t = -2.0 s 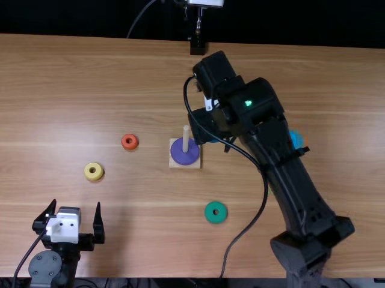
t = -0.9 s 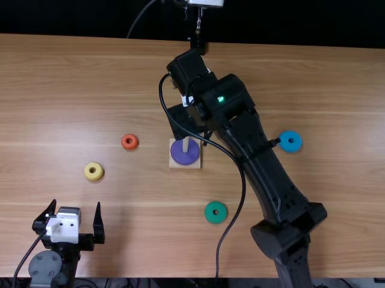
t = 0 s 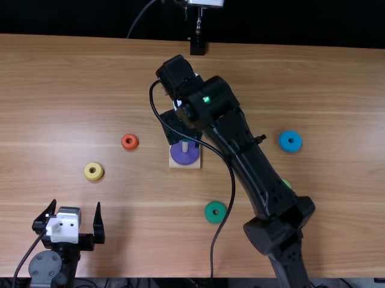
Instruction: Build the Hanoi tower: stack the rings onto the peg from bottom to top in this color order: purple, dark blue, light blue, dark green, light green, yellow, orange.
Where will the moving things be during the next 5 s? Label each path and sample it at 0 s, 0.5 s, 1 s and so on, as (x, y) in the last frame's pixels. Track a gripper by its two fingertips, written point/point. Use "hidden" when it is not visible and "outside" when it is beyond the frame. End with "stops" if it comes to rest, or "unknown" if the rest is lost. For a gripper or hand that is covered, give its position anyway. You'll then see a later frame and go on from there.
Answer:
dark blue ring: (186, 129) (186, 137) (185, 149) stops
robot's right gripper: (170, 130)/(197, 119) (171, 135)/(201, 124) (167, 134)/(202, 121) (167, 123)/(205, 110) (223, 105)/(262, 103) (278, 115)/(315, 123) (275, 136)/(310, 137) (275, 136)/(309, 135) (279, 135)/(312, 138) (278, 134)/(310, 138) (277, 132)/(309, 136)

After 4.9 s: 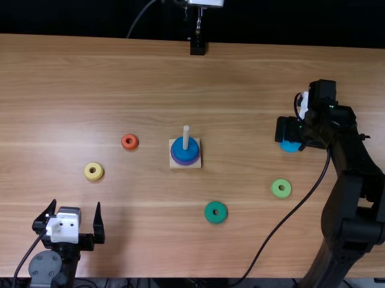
light blue ring: (291, 141) (291, 141) (284, 141) (275, 142) (254, 134) (219, 125) (206, 122) (195, 125) (190, 127) (188, 129) (188, 131)
robot's right gripper: (277, 132)/(310, 136) (277, 132)/(308, 138) (280, 133)/(302, 137) (265, 137)/(288, 138) (233, 125)/(258, 121) (196, 117)/(222, 109) (185, 117)/(212, 109) (173, 121)/(198, 111) (169, 123)/(194, 114) (169, 123)/(194, 114) (168, 127)/(193, 118)

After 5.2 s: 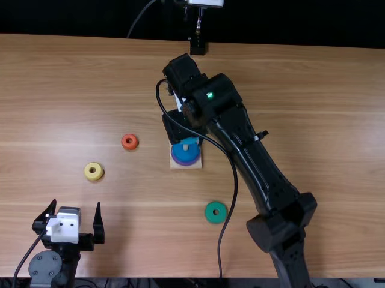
light blue ring: (188, 133) (186, 146) stops
robot's right gripper: (168, 134)/(197, 124) (158, 124)/(193, 117) (160, 95)/(203, 87) (221, 118)/(265, 111) (228, 175)/(267, 166) (199, 205)/(235, 195) (201, 214)/(236, 204) (201, 222)/(234, 208) (197, 218)/(228, 201) (192, 214)/(222, 198) (195, 219)/(224, 201)

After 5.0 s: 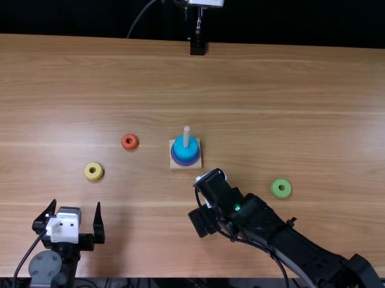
robot's right gripper: (195, 219)/(224, 201) (197, 220)/(223, 204) (200, 217)/(218, 204) (197, 198)/(217, 182) (183, 170)/(204, 154) (180, 142)/(202, 127) (172, 134)/(194, 120) (179, 129)/(200, 115) stops

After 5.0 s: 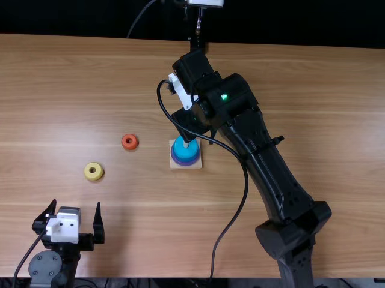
robot's right gripper: (180, 126)/(201, 113) (179, 127)/(200, 113) (176, 129)/(197, 115) (172, 131)/(193, 117) stops

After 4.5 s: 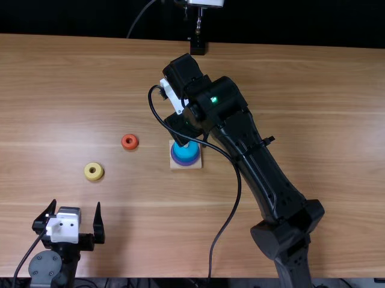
robot's right gripper: (174, 131)/(194, 117) (174, 131)/(194, 117) (174, 133)/(194, 119) (170, 136)/(198, 117) (173, 138)/(204, 117) (206, 117)/(243, 100) (262, 129)/(300, 124) (262, 170)/(298, 168) (267, 169)/(302, 170) (263, 178)/(297, 180) (261, 183)/(295, 185)

